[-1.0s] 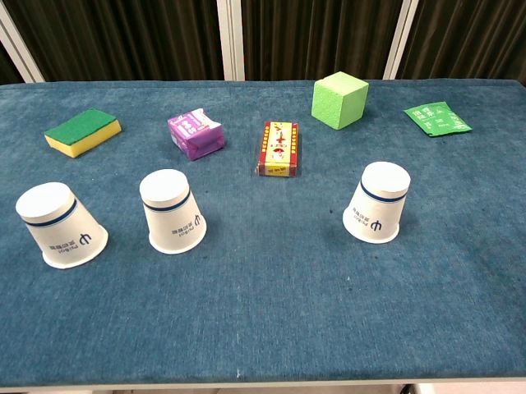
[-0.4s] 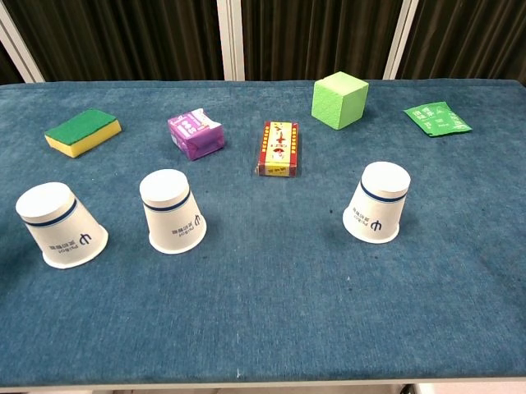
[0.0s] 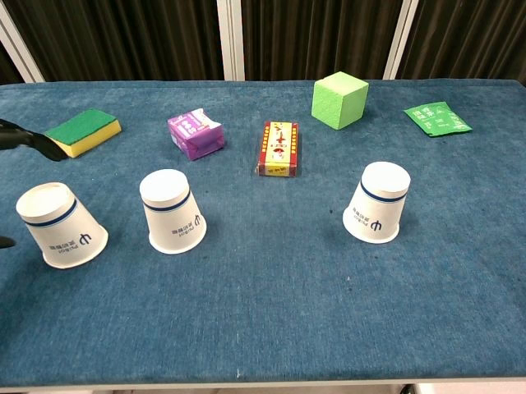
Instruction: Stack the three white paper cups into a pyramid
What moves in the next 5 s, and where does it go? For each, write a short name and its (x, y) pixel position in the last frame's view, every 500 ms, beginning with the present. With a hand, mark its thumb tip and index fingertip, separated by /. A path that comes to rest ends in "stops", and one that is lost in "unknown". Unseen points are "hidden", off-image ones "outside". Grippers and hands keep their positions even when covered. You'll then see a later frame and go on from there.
white paper cup: (62, 225) (62, 225) (72, 211) (118, 208) stops
white paper cup: (173, 212) (173, 212) (173, 212) (180, 210) (185, 209) stops
white paper cup: (377, 203) (377, 203) (377, 203) (377, 203) (377, 203) (377, 203) (377, 203) (377, 202) (370, 193) (316, 155) (182, 132)
left robot hand: (14, 242)/(61, 159) (39, 230)/(71, 179) (53, 214)/(76, 170) (101, 210)/(123, 169) (106, 211)/(127, 172) (87, 204)/(109, 158) outside outside outside outside outside
right robot hand: outside outside outside outside outside outside (500, 213)/(434, 113) (415, 204)/(366, 149) (392, 190)/(356, 156) (340, 148)/(305, 108) (201, 125)/(159, 82)

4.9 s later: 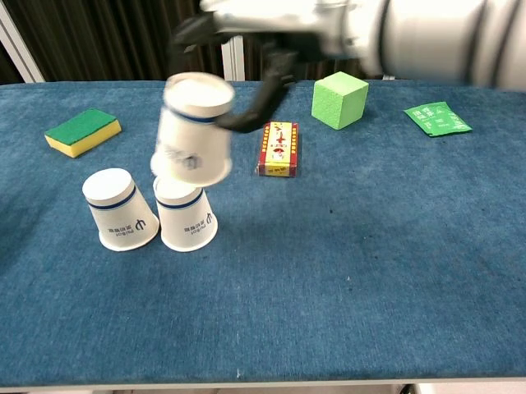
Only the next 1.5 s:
white paper cup: (193, 130) (136, 144) (131, 152) (127, 156)
right robot hand: (215, 122)/(172, 78) (145, 136)/(110, 96) (138, 144)/(106, 104) (136, 140)/(90, 91)

